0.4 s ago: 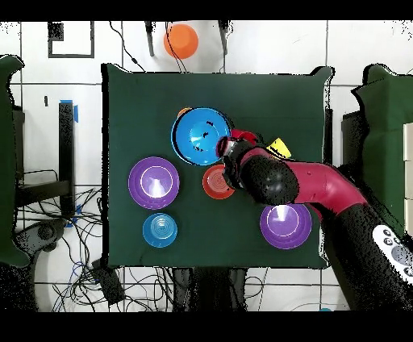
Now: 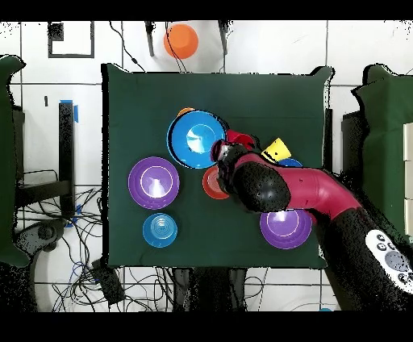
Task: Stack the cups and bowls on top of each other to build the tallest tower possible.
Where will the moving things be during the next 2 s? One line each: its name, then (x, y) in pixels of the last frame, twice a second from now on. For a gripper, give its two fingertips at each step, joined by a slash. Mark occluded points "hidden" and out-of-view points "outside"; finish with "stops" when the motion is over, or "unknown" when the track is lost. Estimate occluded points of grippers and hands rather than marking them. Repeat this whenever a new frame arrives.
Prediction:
large blue bowl: (197, 139) (193, 140) (192, 142) (190, 144) (187, 145)
gripper: (225, 140)/(226, 140) (222, 139)/(222, 139) (219, 142)/(220, 142) (219, 143)/(219, 144) (214, 142)/(214, 142)

